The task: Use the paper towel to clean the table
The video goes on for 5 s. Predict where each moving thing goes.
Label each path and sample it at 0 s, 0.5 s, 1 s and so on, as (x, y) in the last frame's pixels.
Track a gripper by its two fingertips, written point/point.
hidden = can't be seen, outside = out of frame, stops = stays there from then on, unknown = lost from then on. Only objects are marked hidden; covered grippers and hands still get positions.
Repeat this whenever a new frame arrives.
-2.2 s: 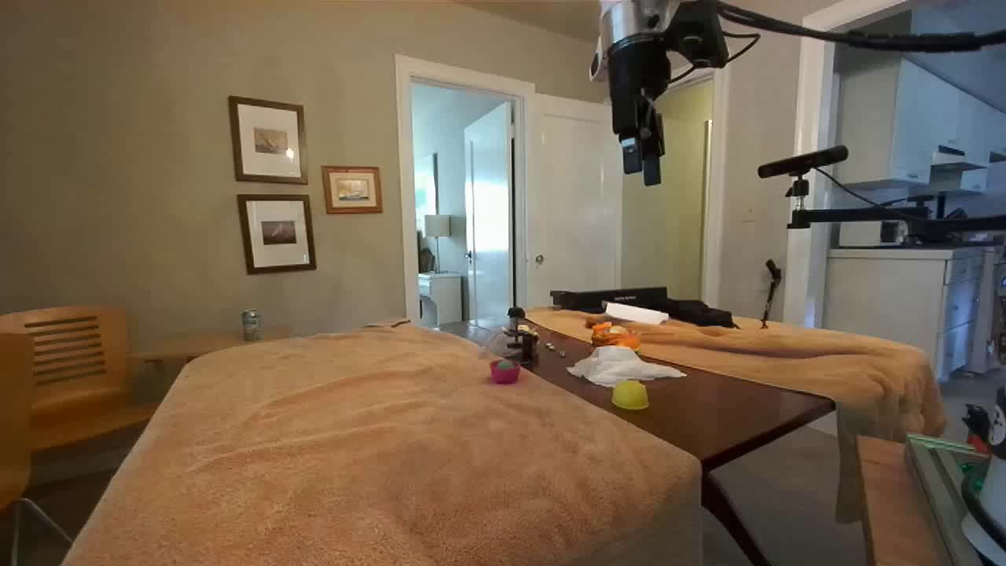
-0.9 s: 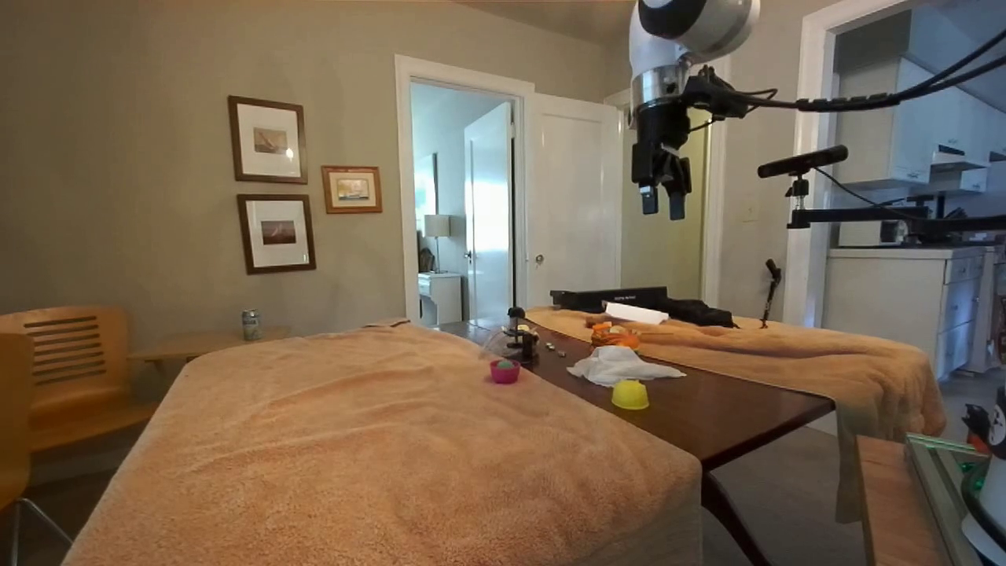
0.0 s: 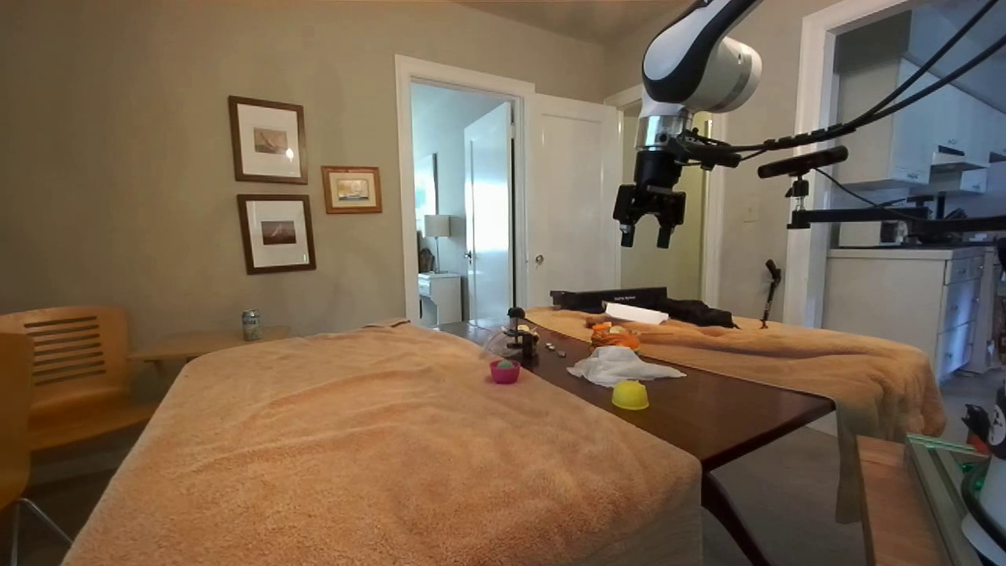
gripper: (661, 247)/(628, 247) (661, 247)/(628, 247) (660, 264)/(629, 265) (664, 299)/(634, 297) (649, 316)/(621, 318) (628, 324)/(602, 328) (627, 334)/(601, 337) (630, 340)/(604, 344) (624, 343)/(599, 346) stops

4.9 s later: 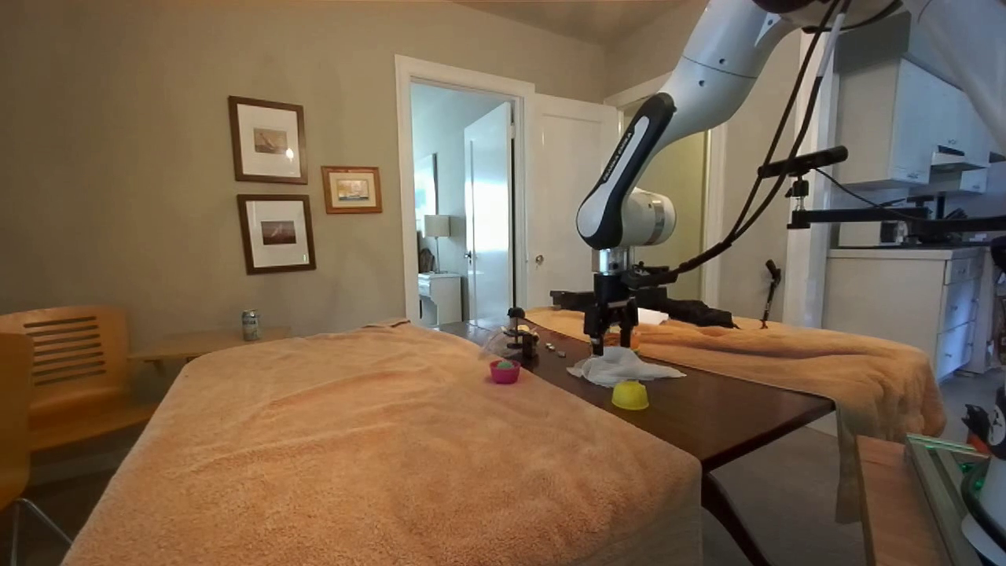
white paper towel: (619, 368) (619, 368) (619, 368) (622, 369) (623, 368) (621, 365) (616, 365) (601, 368) (592, 371) (593, 371) (604, 369)
gripper: (625, 346)/(600, 355) (623, 344)/(598, 352) (610, 352)/(586, 359) (612, 362)/(588, 369) (610, 368)/(599, 372) (604, 372)/(604, 372) (600, 373)/(600, 373) (584, 377)/(584, 377) (573, 380)/(572, 380) (573, 380)/(572, 380) (590, 375)/(589, 376)

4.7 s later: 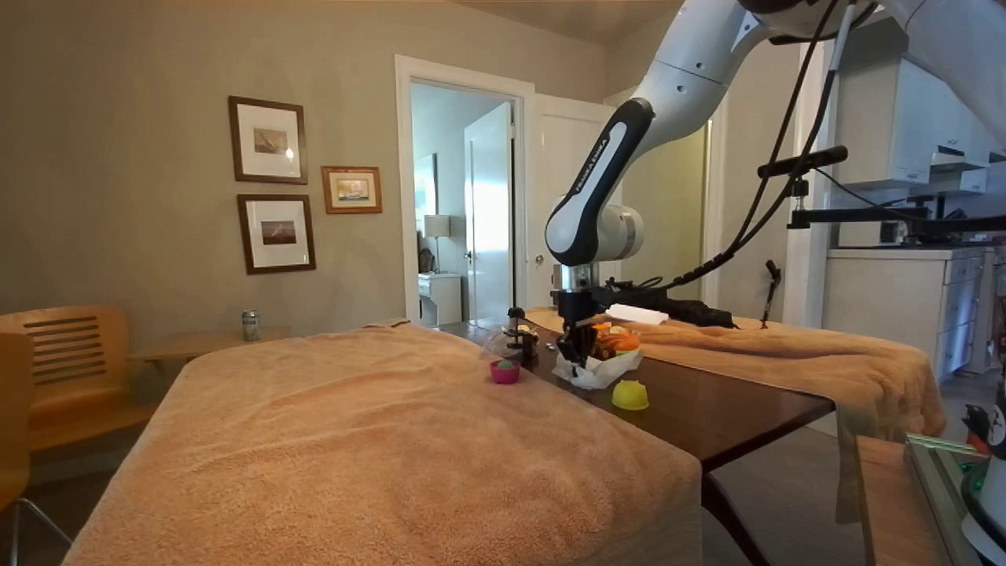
white paper towel: (596, 371) (611, 368) (624, 365) (621, 365) (615, 365) (608, 365) (601, 367) (595, 369) (604, 367) (611, 366) (614, 368)
gripper: (579, 378)/(579, 378) (599, 373)/(599, 373) (614, 371)/(613, 371) (611, 372)/(610, 372) (610, 371)/(609, 372) (598, 373)/(597, 373) (589, 375)/(589, 375) (583, 377)/(582, 377) (591, 374)/(591, 375) (600, 372)/(600, 373) (603, 371)/(599, 374)

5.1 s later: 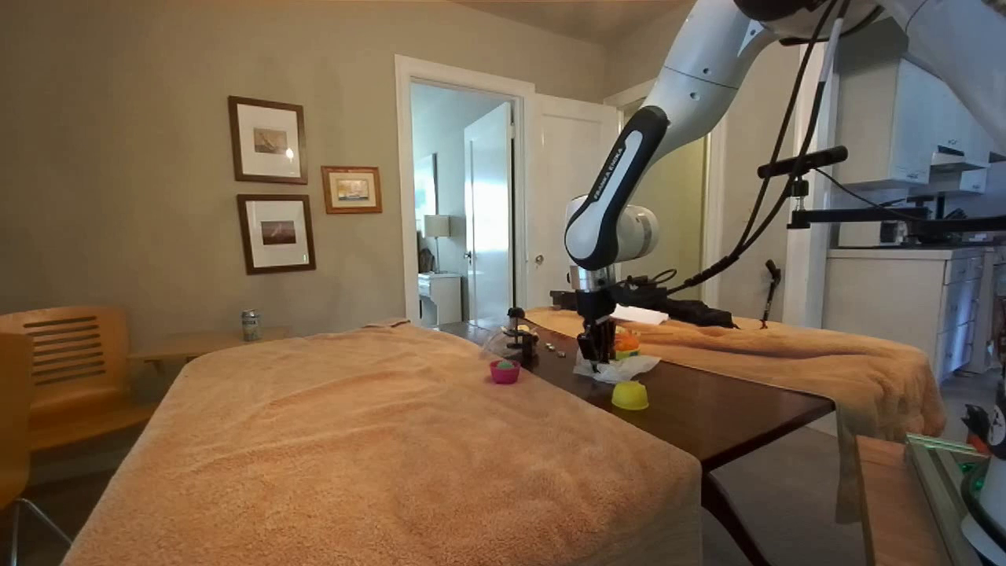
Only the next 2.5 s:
gripper: (604, 370)/(599, 374) (611, 366)/(597, 378) (614, 365)/(597, 379) (605, 333)/(584, 345) (609, 319)/(585, 329) (615, 319)/(590, 328)

